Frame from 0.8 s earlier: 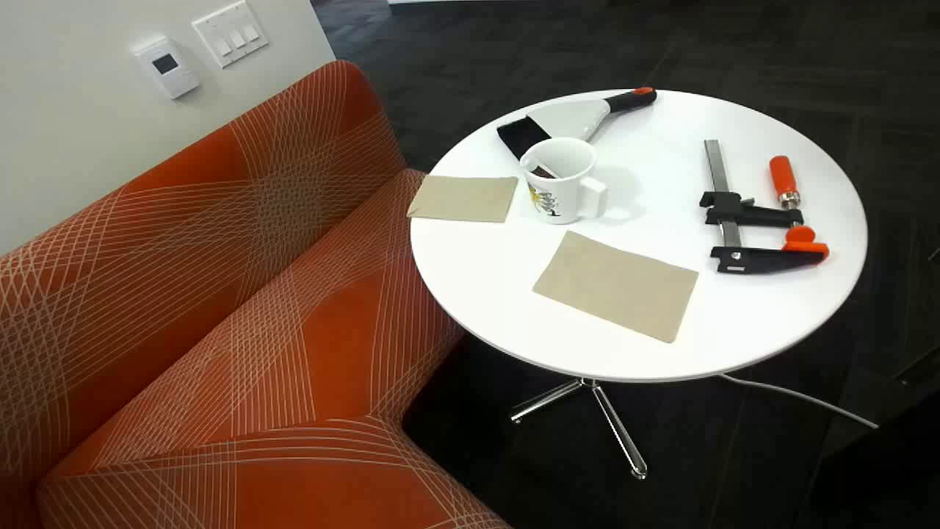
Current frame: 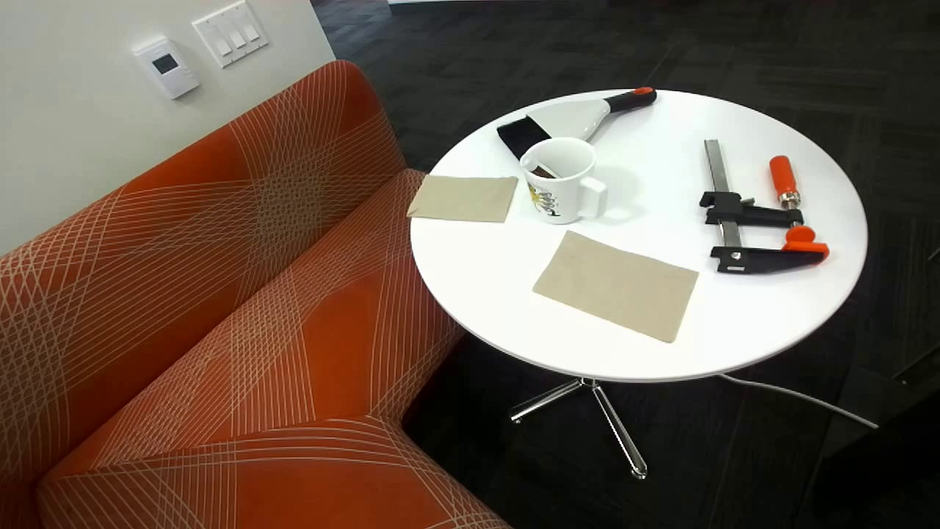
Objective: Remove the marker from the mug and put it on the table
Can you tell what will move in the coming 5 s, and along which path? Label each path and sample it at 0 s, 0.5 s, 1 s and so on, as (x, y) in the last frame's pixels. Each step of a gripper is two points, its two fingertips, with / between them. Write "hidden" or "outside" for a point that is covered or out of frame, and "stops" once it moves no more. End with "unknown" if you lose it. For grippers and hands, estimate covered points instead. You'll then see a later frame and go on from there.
gripper: outside outside outside outside outside outside outside (592, 36)/(627, 67) (580, 59)/(613, 89) (577, 68)/(615, 98) (559, 99)/(600, 128)

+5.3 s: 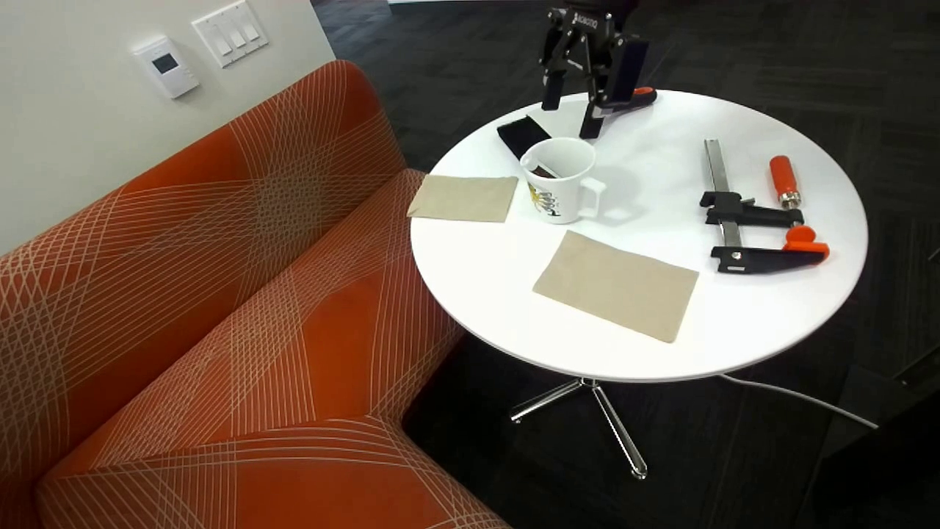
black and white marker: (554, 182) (554, 182) (554, 182) (548, 169) (542, 155) (547, 130) (595, 61) (639, 17) (670, 75) (660, 109) (654, 121)
gripper: (551, 110)/(588, 137) (551, 133)/(571, 148) (550, 153)/(568, 166) (546, 167)/(562, 179) (545, 172)/(553, 178) (535, 131)/(543, 137) (567, 34)/(575, 42) (638, 3)/(642, 13) (668, 72)/(671, 82) (659, 107)/(662, 116) (645, 121)/(649, 130)

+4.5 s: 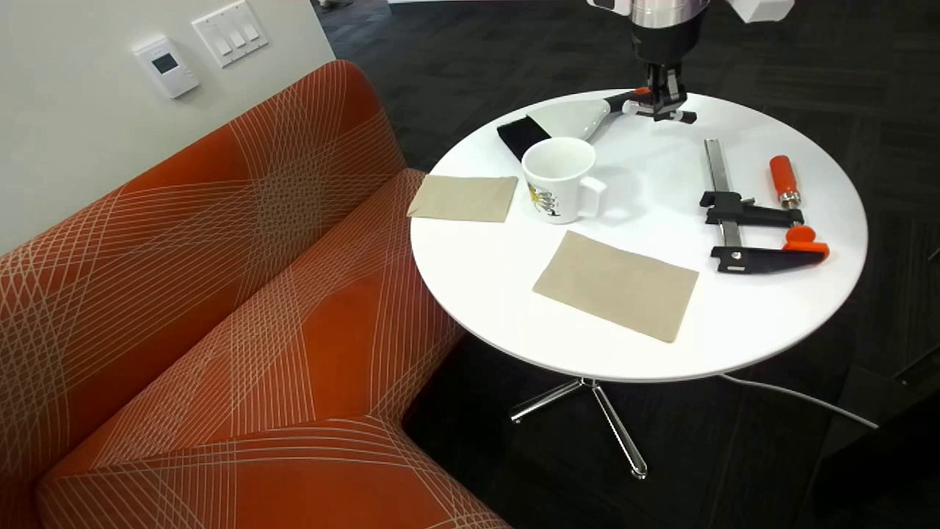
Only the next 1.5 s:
black and white marker: (660, 112) (654, 122) (648, 133) (643, 141)
gripper: (658, 108)/(661, 117) (645, 121)/(648, 130) (635, 108)/(647, 139) (631, 96)/(647, 139)

